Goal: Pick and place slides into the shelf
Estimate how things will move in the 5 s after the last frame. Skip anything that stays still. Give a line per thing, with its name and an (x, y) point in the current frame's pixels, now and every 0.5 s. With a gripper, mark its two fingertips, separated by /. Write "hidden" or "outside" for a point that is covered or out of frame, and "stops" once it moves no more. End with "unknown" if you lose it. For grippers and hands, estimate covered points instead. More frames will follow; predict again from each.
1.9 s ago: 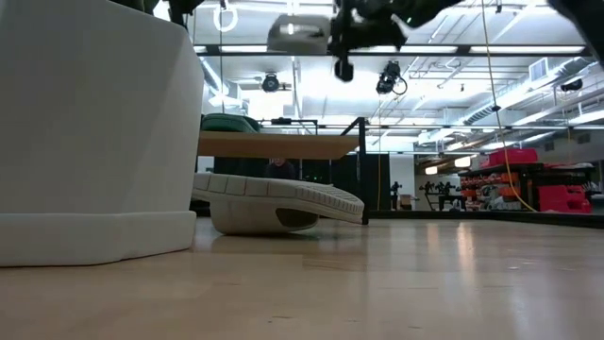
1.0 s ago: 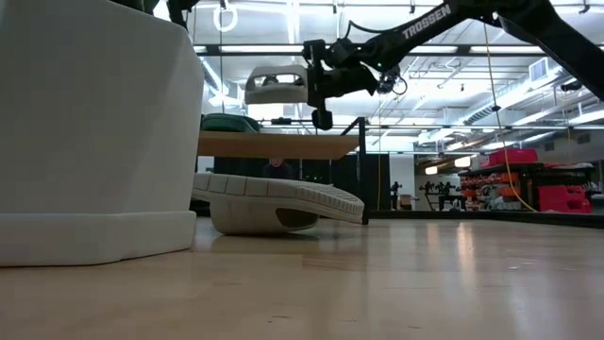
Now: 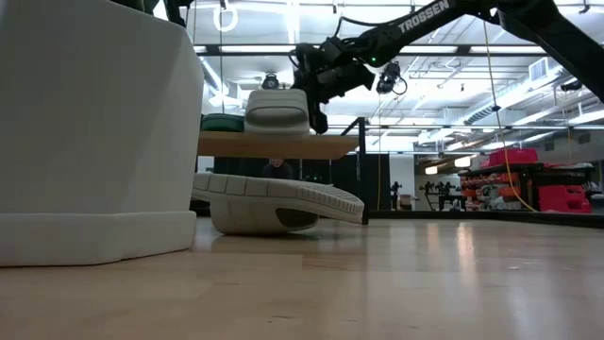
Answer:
robot's right gripper: (277, 103)/(279, 108) (281, 110)/(282, 115) (282, 115)/(284, 122) (279, 116)/(282, 125) (278, 119)/(283, 129) (280, 125)/(288, 135) (279, 127)/(286, 134) (279, 132)/(285, 133) (284, 129)/(290, 127) (306, 128)/(309, 126) (303, 132)/(306, 130)

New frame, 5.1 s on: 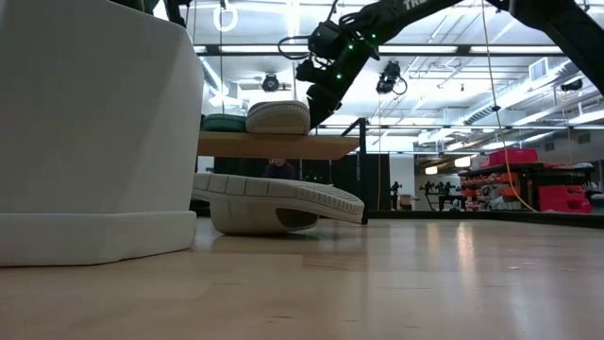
robot's right gripper: (303, 132)/(306, 130) (303, 138)/(306, 136) (296, 134)/(299, 133) (297, 134)/(301, 132) (330, 113)/(334, 117) (406, 110)/(415, 124) (399, 136)/(412, 162) (365, 158)/(375, 185) (351, 181)/(363, 209) (309, 183)/(318, 214) (311, 198)/(313, 205)

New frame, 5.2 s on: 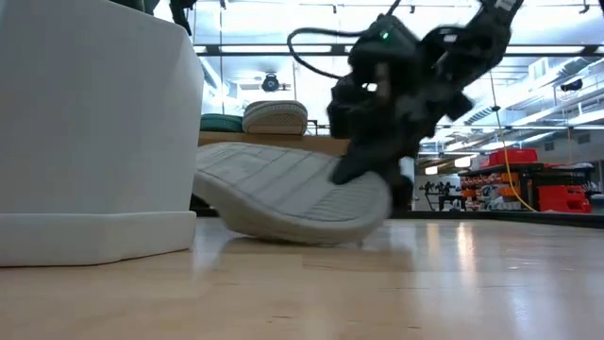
white slide sandal: (285, 194) (451, 156) (478, 83) (431, 34) (413, 13) (400, 10) (386, 6) (371, 3) (353, 4) (346, 4) (342, 2)
robot's left gripper: outside outside outside outside (281, 1)/outside (293, 9)/outside (304, 12)/outside (301, 20)/outside (304, 16)/outside (305, 9)/(307, 0) (300, 13)/(302, 5)
robot's right gripper: (347, 192)/(348, 199) (534, 121)/(529, 129) (530, 68)/(530, 73) (474, 37)/(474, 37) (454, 23)/(455, 20) (446, 16)/(446, 13) (425, 9)/(424, 5) (417, 6)/(416, 2) (397, 18)/(396, 14) (391, 18)/(390, 14) (406, 21)/(406, 6)

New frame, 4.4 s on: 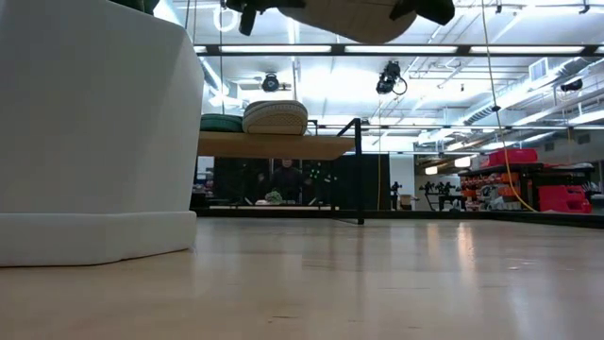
white slide sandal: (346, 5) (343, 3) (340, 1) hidden (311, 7) (314, 13) (317, 18) (320, 33) (331, 51) (326, 70) (326, 76)
robot's left gripper: (305, 10)/outside (302, 12)/(304, 5) (285, 15)/(287, 7) outside (265, 21)/(265, 12) (267, 26)/(266, 17) (271, 33)/(270, 25) (280, 49)/(282, 27) (278, 57)/(281, 41) stops
robot's right gripper: (391, 18)/(390, 14) (398, 22)/(398, 9) (428, 11)/(436, 9) (404, 3)/(410, 23) outside outside/(330, 23) outside/(314, 27) (316, 26)/(319, 36) (329, 56)/(336, 64) (326, 75)/(332, 82) (319, 85)/(326, 93)

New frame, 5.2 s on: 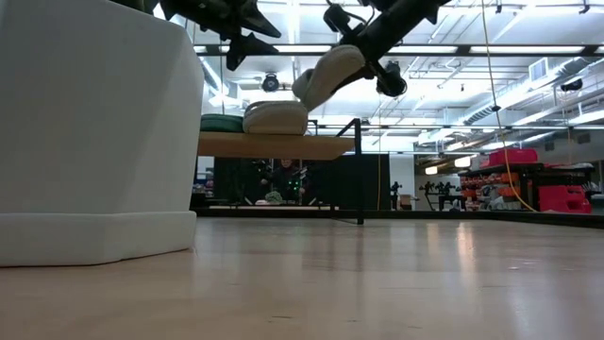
white slide sandal: (327, 77) (325, 85) (325, 90) (325, 91) (327, 95) (328, 96) (330, 96) (329, 97) (333, 94) (319, 79) (320, 83)
robot's right gripper: (323, 82)/(330, 90) (325, 89)/(331, 96) (322, 95)/(329, 103) (320, 93)/(331, 106) (318, 92)/(334, 109) (317, 93)/(337, 111) (315, 90)/(335, 109) (317, 93)/(338, 111) (325, 93)/(340, 106) (315, 81)/(323, 90) (316, 86)/(323, 93)

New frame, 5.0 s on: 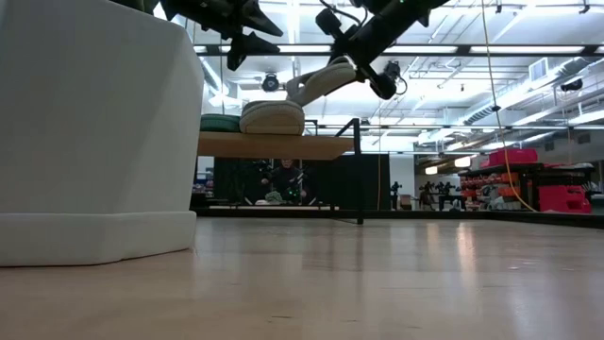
white slide sandal: (320, 83) (322, 86) (327, 97) (330, 104) (334, 107) (336, 110) stops
robot's right gripper: (316, 86)/(323, 93) (315, 88)/(327, 100) (312, 86)/(335, 107) (315, 87)/(340, 106) (322, 92)/(346, 107) (326, 95)/(351, 109) (349, 80)/(367, 90) (364, 97)/(364, 97) (358, 90)/(358, 90) (348, 80)/(348, 80) (381, 77)/(392, 84)

